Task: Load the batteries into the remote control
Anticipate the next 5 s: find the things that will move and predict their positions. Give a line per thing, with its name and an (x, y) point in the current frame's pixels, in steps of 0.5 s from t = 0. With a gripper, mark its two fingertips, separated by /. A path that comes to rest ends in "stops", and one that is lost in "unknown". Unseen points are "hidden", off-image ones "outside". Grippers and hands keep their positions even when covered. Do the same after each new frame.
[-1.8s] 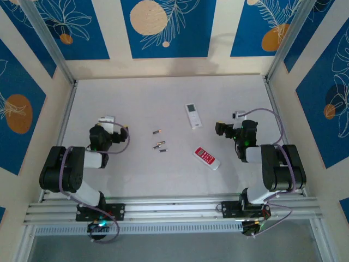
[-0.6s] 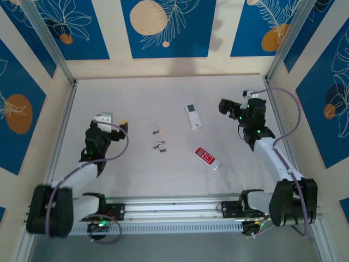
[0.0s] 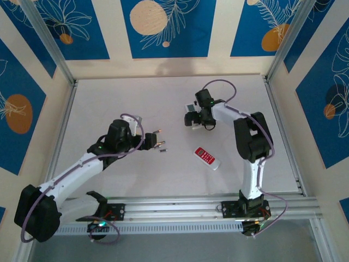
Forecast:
white remote control: (194, 116) (187, 115) (186, 114) (186, 114) (186, 116) (175, 116) (167, 120) (158, 124) (151, 126) (149, 119) (151, 112)
robot's left gripper: (138, 134)/(155, 136) (143, 132)/(158, 129) (158, 119)/(169, 114) (150, 128)/(164, 123) (149, 130)/(164, 124) (161, 118)/(171, 110) (163, 115)/(164, 113) (150, 122)/(152, 120) (148, 122)/(149, 120) (144, 119)/(151, 107) (151, 100)/(158, 95)
robot's right gripper: (189, 122)/(206, 122) (192, 118)/(198, 117) (185, 122)/(198, 118) (185, 121)/(196, 115) (186, 123)/(193, 119) (175, 124)/(183, 120) (170, 131)/(180, 124) (164, 132)/(170, 122) (155, 133)/(161, 123) (157, 125)/(159, 122) (169, 103)/(171, 103)

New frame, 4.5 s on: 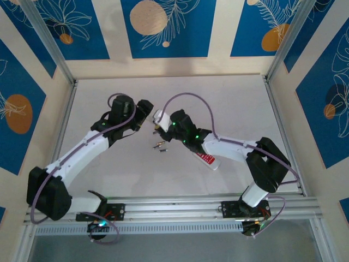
white remote control: (149, 119) (151, 112) (153, 106) (155, 102) (154, 104) (153, 103) (153, 101) (152, 100) (151, 100) (154, 104) (163, 110)
white battery cover: hidden hidden hidden (164, 112) (163, 114) (162, 113) (164, 111) (167, 112) (180, 113) (203, 121) (214, 127)
robot's left gripper: (144, 119)/(151, 107) (151, 99)/(158, 95) (158, 91)/(158, 91) (151, 93)/(153, 93) (150, 96)/(152, 96) (150, 95)/(152, 95) (150, 94)/(152, 94) (148, 92)/(149, 91) (147, 93)/(149, 93) (149, 96)/(151, 96) (163, 106)/(165, 106)
robot's right gripper: (157, 125)/(160, 122) (169, 103)/(170, 103) (165, 104)/(165, 105) (170, 108)/(175, 112) (164, 111)/(169, 115) (164, 114)/(172, 120) (162, 109)/(169, 115) (166, 109)/(168, 110) (176, 113)/(177, 114) (209, 116)/(209, 117) (220, 123)/(225, 133)

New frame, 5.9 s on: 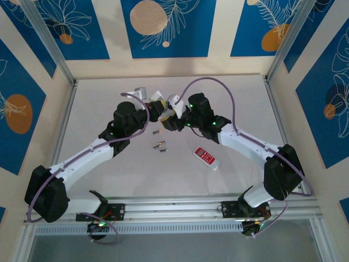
white remote control: (165, 108) (169, 116) (180, 130) (182, 133) stops
black and copper battery: (157, 132) (157, 132) (157, 132) (157, 132) (157, 132) (157, 132) (157, 132) (156, 130) (167, 131) (180, 132) (194, 133)
robot's left gripper: (161, 102)/(164, 102) (134, 103)/(152, 104) (129, 117)/(148, 122) (128, 119)/(148, 125) (112, 119)/(132, 118) (114, 123)/(132, 122) (116, 125)/(133, 124) (117, 125)/(135, 124) (127, 122)/(142, 121) (136, 121)/(150, 121) (136, 121)/(150, 121)
robot's right gripper: (162, 120)/(167, 112) (172, 124)/(175, 113) (188, 140)/(186, 131) (187, 138)/(187, 127) (158, 130)/(160, 118) (157, 133)/(156, 123) (157, 136)/(156, 130) (156, 133)/(156, 132) (177, 112)/(178, 111) (195, 130)/(196, 131) (193, 132)/(195, 132)

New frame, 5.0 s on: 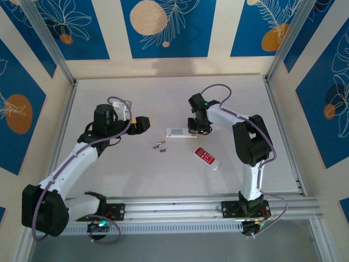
robot's left gripper: (136, 121)/(150, 121) (136, 121)/(150, 121) (158, 122)/(171, 123) (169, 129)/(176, 129) (169, 133)/(174, 133) (166, 132)/(175, 133) (161, 131)/(171, 131) (163, 134)/(171, 134) stops

